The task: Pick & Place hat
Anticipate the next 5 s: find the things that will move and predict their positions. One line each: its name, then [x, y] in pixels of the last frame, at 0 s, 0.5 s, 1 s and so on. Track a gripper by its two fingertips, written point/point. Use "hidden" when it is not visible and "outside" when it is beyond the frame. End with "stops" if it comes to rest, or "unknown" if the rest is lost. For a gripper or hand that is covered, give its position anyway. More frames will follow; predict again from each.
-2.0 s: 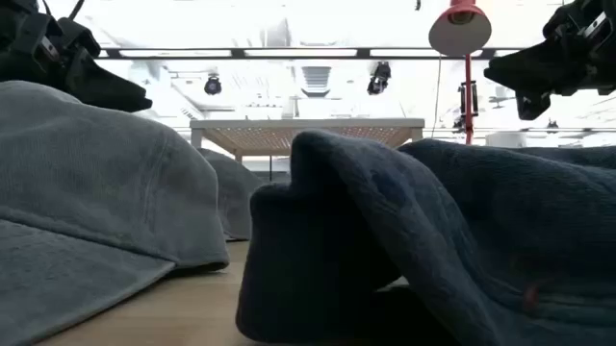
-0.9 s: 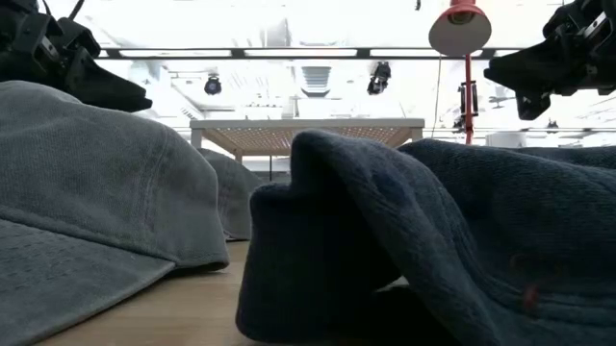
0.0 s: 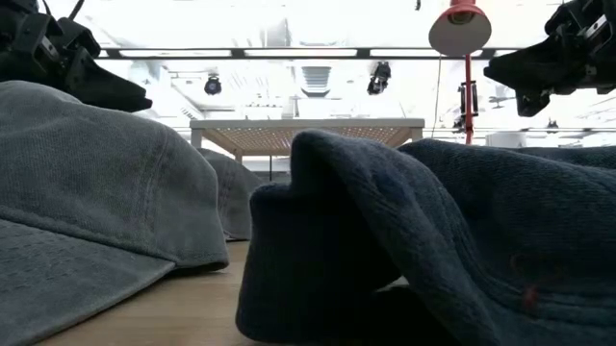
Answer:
robot's right gripper: [489, 64]/[485, 71] [490, 38]/[486, 49] [529, 39]/[524, 51] [570, 67]/[568, 75] [612, 127]/[610, 132] [607, 125]/[606, 139] [562, 132]/[577, 156] [567, 179]/[586, 196] [610, 263]/outside [583, 211]/[584, 212] [561, 76]/[561, 78]

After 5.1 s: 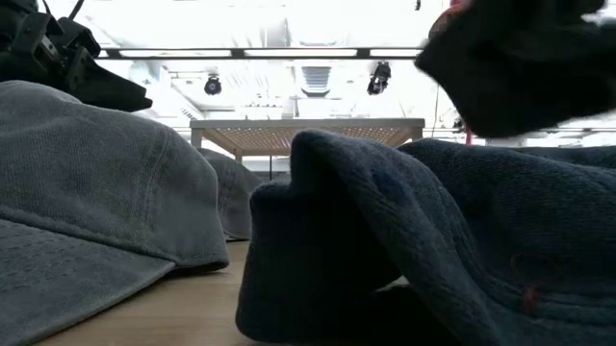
dark gray cap: [520, 75] [439, 58] [366, 59] [362, 96] [364, 104] [364, 104] [364, 104] [365, 104] stops
robot's right gripper: [531, 53]/[531, 55] [426, 21]/[427, 22] [368, 57]/[370, 58] [368, 102]/[369, 102] [368, 106]/[369, 106] [365, 107]/[374, 109] [360, 105]/[377, 109] [357, 100]/[377, 107] [358, 103]/[376, 108] [357, 91]/[376, 98] [362, 48]/[376, 61]

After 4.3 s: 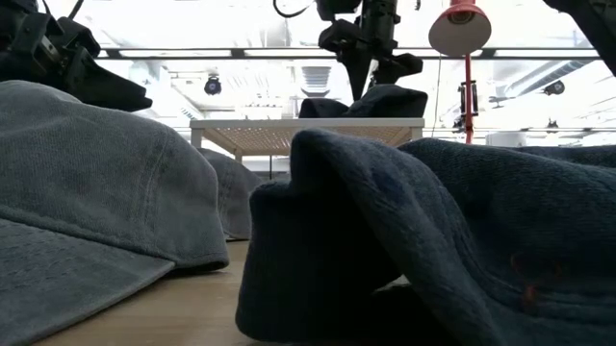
dark gray cap: [366, 104] [368, 105] [371, 105] [377, 108] [397, 120] [400, 122] [400, 122] [396, 112] [400, 87] [385, 62] [364, 57]
robot's right gripper: [358, 100]/[376, 106] [353, 69]/[371, 79] [393, 13]/[404, 31] [382, 64]/[393, 66] [376, 114]/[386, 115] [374, 131]/[382, 133] [378, 131]/[378, 131] [373, 101]/[373, 101] [392, 66]/[392, 66] [383, 37]/[383, 37] [360, 30]/[360, 30]

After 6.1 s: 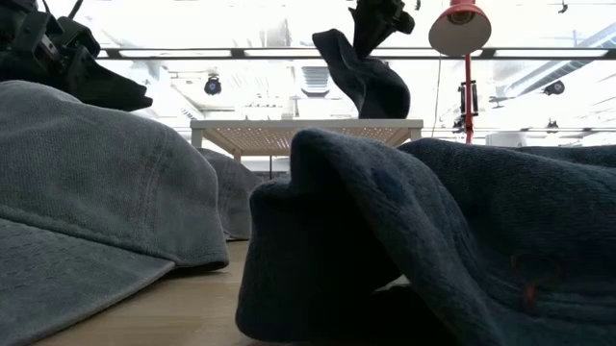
dark gray cap: [367, 79] [361, 82] [354, 85] [350, 93] [351, 98] [349, 99] stops
robot's right gripper: [355, 63]/[355, 63] [346, 66]/[346, 66] [335, 73]/[335, 73] [324, 84]/[324, 84] [318, 80]/[318, 80] [318, 82]/[318, 82] [318, 82]/[318, 82] [316, 80]/[318, 82] [301, 41]/[308, 46] [379, 0]/[381, 7] outside

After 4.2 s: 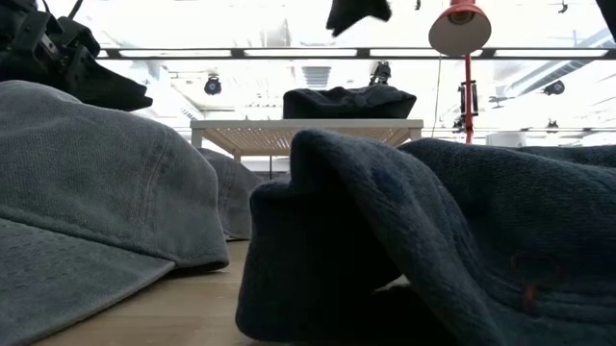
robot's right gripper: [333, 30]/[338, 35] outside outside outside outside outside outside outside outside outside outside

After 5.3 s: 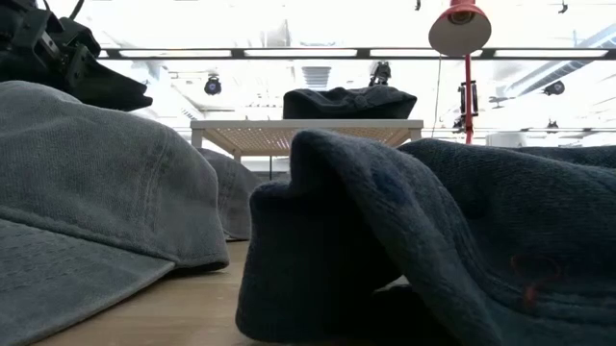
black cap: hidden [527, 53] [388, 18] [359, 28] [347, 46] [337, 61] [342, 56] [346, 60] [349, 63] [351, 67] [350, 68]
robot's right gripper: outside outside outside outside outside [342, 39]/[342, 39] [349, 30]/[350, 30] [351, 38]/[351, 38] [355, 55]/[356, 55] [354, 53]/[359, 54] [348, 52]/[360, 54]

